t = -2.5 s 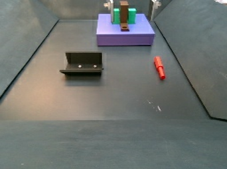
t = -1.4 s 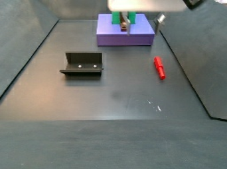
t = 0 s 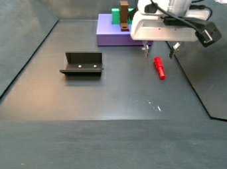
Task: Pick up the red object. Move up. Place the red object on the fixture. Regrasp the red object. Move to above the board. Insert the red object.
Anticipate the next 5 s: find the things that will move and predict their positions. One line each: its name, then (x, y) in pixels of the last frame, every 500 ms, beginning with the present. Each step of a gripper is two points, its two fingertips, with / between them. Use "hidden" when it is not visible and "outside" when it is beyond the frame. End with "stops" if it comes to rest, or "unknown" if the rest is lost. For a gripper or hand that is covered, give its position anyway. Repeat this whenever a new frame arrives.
red peg: (160, 67) (160, 67) (160, 67) (160, 67) (159, 64) (160, 66) (162, 52) (154, 50) (143, 48) (133, 47) (123, 43)
gripper: (145, 57)/(169, 57) (145, 61)/(168, 62) (151, 62)/(162, 62) (151, 61)/(161, 62) (150, 59)/(160, 59) (151, 60)/(161, 60) (154, 47)/(165, 47) (145, 45)/(156, 46) (134, 43)/(146, 44) (124, 41)/(135, 42) (115, 39)/(127, 40)

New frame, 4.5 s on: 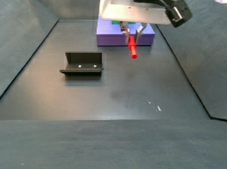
red peg: (133, 47) (123, 43) (113, 40) (104, 39) (92, 41) (88, 52) (87, 54) stops
gripper: (124, 41)/(135, 42) (115, 39)/(127, 40) (106, 33)/(118, 33) (97, 31)/(109, 31) (86, 33)/(97, 35) (82, 45)/(93, 47) (81, 46)/(93, 48) (71, 41)/(96, 46) (62, 30)/(88, 36) (47, 17)/(73, 23) (47, 20)/(74, 25)

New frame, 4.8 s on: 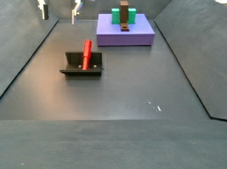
red peg: (87, 54) (87, 54) (87, 54) (87, 54) (87, 54) (87, 54) (87, 54) (85, 54) (85, 54) (85, 54) (84, 49)
gripper: (45, 18)/(71, 23) (53, 24)/(80, 27) (66, 27)/(95, 30) (72, 28)/(100, 32) (69, 41)/(95, 43) (69, 51)/(94, 52) (70, 52)/(95, 53) (79, 53)/(90, 53) (79, 52)/(90, 53) (79, 52)/(90, 53) (78, 49)/(90, 50)

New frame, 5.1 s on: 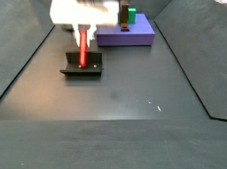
red peg: (83, 48) (75, 1) hidden hidden hidden hidden hidden (118, 2) (121, 7) (125, 12) (126, 17)
gripper: (77, 44)/(89, 44) outside outside outside outside outside outside outside (114, 3)/(124, 2) (120, 11)/(130, 10) (119, 14)/(128, 13)

